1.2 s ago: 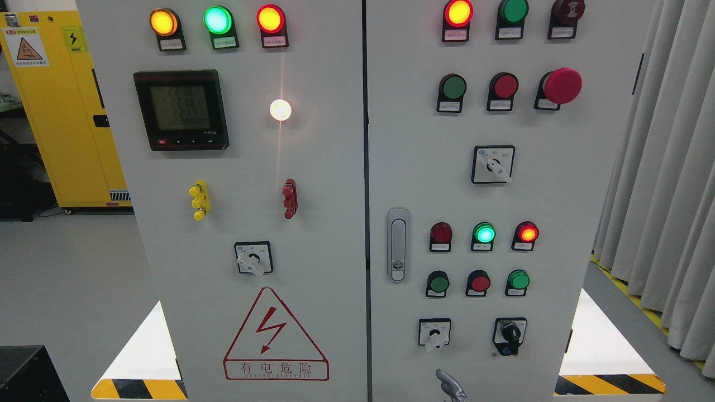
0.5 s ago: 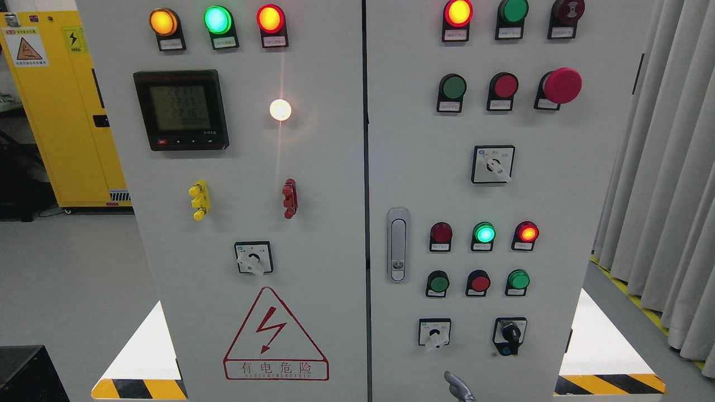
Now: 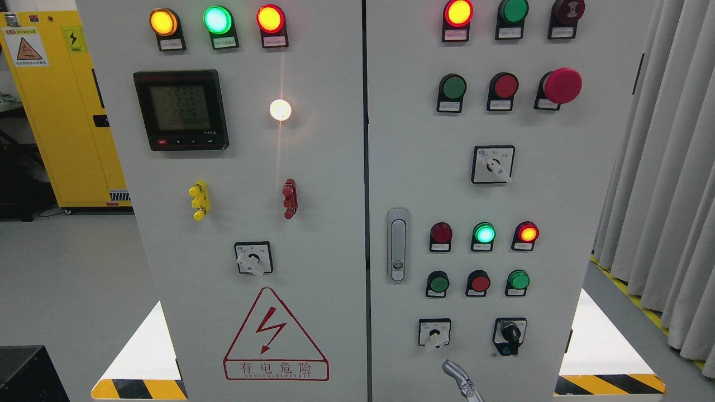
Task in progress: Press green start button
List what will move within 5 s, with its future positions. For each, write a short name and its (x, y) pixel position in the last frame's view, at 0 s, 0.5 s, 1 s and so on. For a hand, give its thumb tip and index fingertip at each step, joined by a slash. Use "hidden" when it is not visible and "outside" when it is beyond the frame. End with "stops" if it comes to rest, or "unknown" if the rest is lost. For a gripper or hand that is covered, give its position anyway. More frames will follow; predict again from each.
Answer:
robot hand: (446, 401)/(446, 364) (440, 401)/(451, 336) (451, 370)/(452, 309) (452, 348)/(449, 294) (450, 337)/(444, 288) (445, 335)/(438, 287) (442, 337)/(435, 288) (443, 338)/(436, 290) (445, 340)/(436, 292) (446, 347)/(438, 300) (446, 365)/(444, 318)

